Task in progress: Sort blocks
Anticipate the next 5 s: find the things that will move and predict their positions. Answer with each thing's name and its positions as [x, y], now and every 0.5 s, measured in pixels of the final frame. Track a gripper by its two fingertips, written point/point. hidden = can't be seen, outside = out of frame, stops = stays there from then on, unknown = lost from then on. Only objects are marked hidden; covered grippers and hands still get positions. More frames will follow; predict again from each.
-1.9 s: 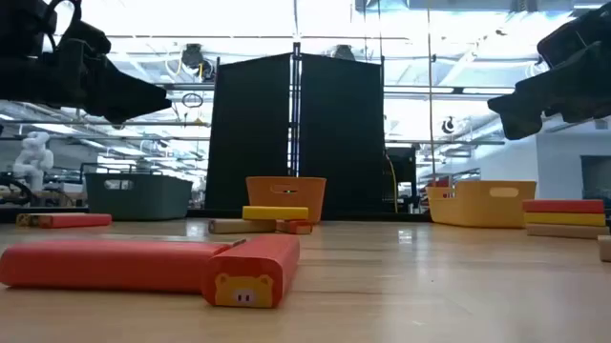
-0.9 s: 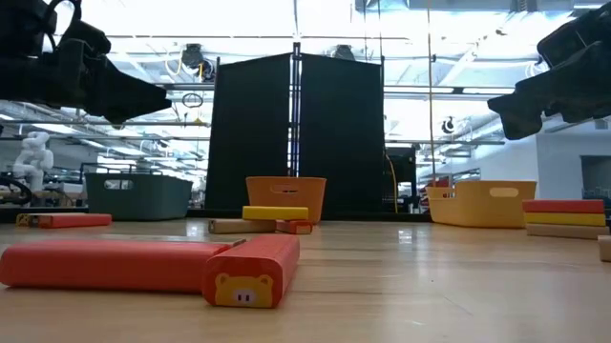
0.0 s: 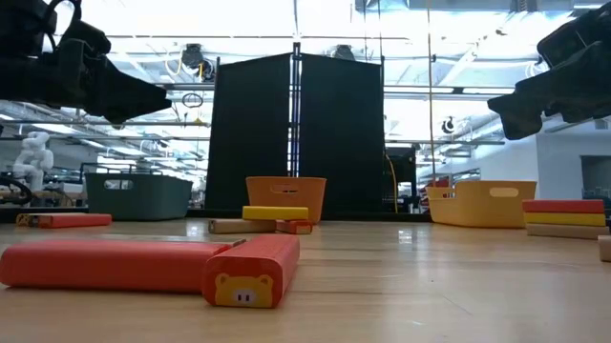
robot's left gripper: [170, 108]/[166, 99] [170, 108]/[166, 99] [170, 108]/[166, 99] [170, 108]/[166, 99] [170, 108]/[166, 99] [170, 108]/[166, 98] [169, 103]/[162, 78] [188, 88]/[180, 66] [271, 104]/[267, 91] [297, 178]/[296, 176] [284, 201]/[281, 203]
robot's right gripper: [516, 90]/[490, 105] [516, 90]/[490, 105] [516, 90]/[490, 105] [516, 90]/[490, 105] [510, 93]/[486, 104] [508, 78]/[485, 95] [477, 42]/[469, 57] [446, 80]/[443, 93] [410, 100]/[408, 104] [409, 100]/[405, 101] [415, 111]/[412, 114]

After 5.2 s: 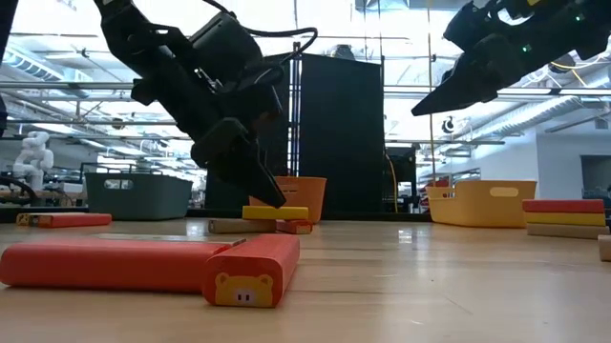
yellow block: [275, 212] [275, 212] [274, 212] [291, 185] [332, 117] [391, 105] [442, 135] [454, 151] [454, 151] [453, 152] hidden
robot's left gripper: [282, 203]/[280, 207] [280, 210]/[278, 214] [282, 218]/[281, 221] [282, 219]/[281, 220] [334, 126]/[337, 125] [392, 110]/[398, 106] [456, 146]/[464, 141] [450, 158]/[457, 152] [455, 157]/[462, 150] [460, 146]/[469, 139] [460, 154]/[479, 139]
robot's right gripper: [414, 110]/[411, 113] [414, 110]/[411, 113] [414, 109]/[411, 112] [414, 108]/[410, 111] [416, 92]/[413, 97] [444, 53]/[441, 66] [454, 46]/[449, 60] [452, 39]/[447, 54] stops

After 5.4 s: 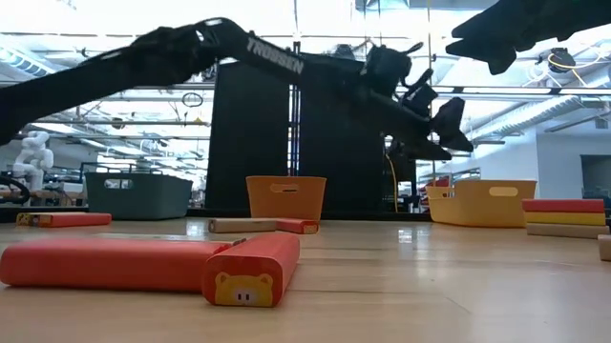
robot's left gripper: [452, 152]/[473, 145] [353, 165]/[360, 169] [267, 85]/[267, 94] [110, 142]/[113, 145] [77, 164]/[64, 167] [77, 164]/[49, 166] [62, 156]/[16, 156] [71, 173]/[22, 173] [82, 180]/[36, 184] [88, 189]/[44, 195] [97, 186]/[54, 193]
robot's right gripper: [452, 33]/[446, 49] [455, 14]/[446, 30] [453, 15]/[444, 35] [442, 15]/[431, 41] [437, 61]/[427, 87] [458, 69]/[442, 96] [460, 76]/[444, 100] [446, 85]/[433, 104] [436, 93]/[425, 105] [438, 95]/[426, 106] [425, 95]/[419, 104]

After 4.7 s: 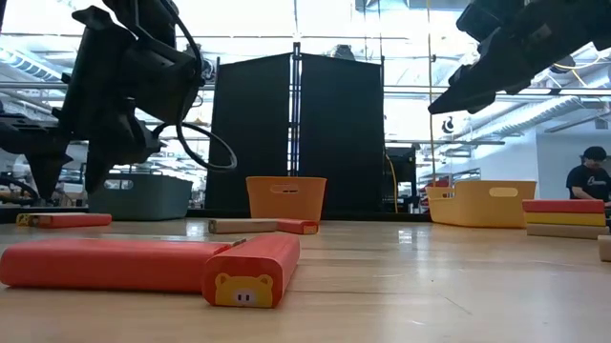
robot's left gripper: [87, 188]/[45, 195] [99, 187]/[57, 194] [97, 185]/[57, 190] [104, 176]/[65, 181] [95, 179]/[57, 185] [92, 177]/[59, 185] [86, 178]/[58, 186] [105, 171]/[82, 180] [135, 168]/[120, 179] [155, 154]/[158, 163] [132, 141]/[143, 146]
robot's right gripper: [441, 100]/[429, 110] [419, 84]/[415, 95] [404, 44]/[403, 62] [399, 36]/[399, 52] [399, 41]/[399, 55] [395, 48]/[397, 61] [389, 63]/[393, 74] [385, 74]/[391, 81] [383, 66]/[389, 74] stops

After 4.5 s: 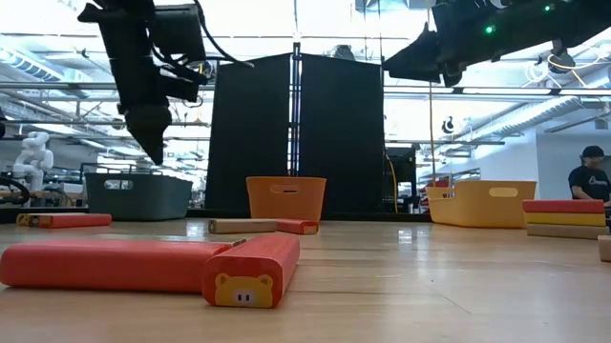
robot's left gripper: [155, 154]/[158, 163] [132, 141]/[143, 146] [93, 164]/[112, 164] [75, 169]/[97, 172] [71, 183]/[76, 194] [79, 186]/[70, 191] [106, 187]/[93, 185] [97, 183]/[77, 181] [108, 182]/[81, 182] [105, 185]/[75, 186] [107, 186]/[78, 186]
robot's right gripper: [383, 67]/[389, 73] [383, 67]/[389, 73] [381, 57]/[388, 64] [378, 72]/[384, 73] [376, 51]/[383, 57] [377, 59]/[384, 64] [377, 46]/[385, 52] [377, 51]/[385, 56] [377, 51]/[385, 55] [377, 57]/[386, 61] [369, 59]/[378, 63]

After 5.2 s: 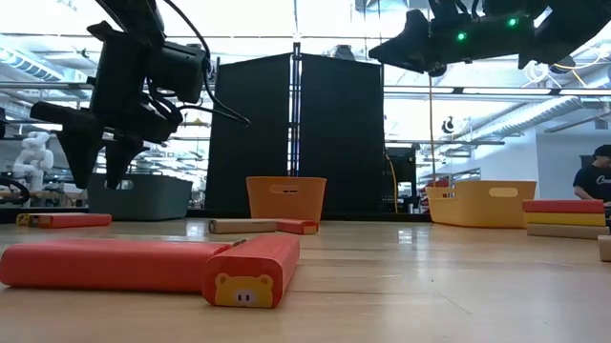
robot's left gripper: [109, 186]/[80, 187] [101, 177]/[71, 180] [105, 179]/[70, 181] [80, 190]/[21, 190] [83, 202]/[23, 206] [86, 206]/[27, 210] [74, 214]/[8, 216] [73, 216]/[6, 218] [73, 214]/[7, 217] [63, 218]/outside [65, 217]/[9, 218]
robot's right gripper: [369, 53]/[378, 58] [366, 35]/[371, 43] [366, 43]/[371, 50] [365, 51]/[370, 56] [366, 54]/[370, 58] [366, 56]/[370, 60] [366, 58]/[370, 63] [366, 61]/[370, 65] [366, 62]/[370, 65] stops

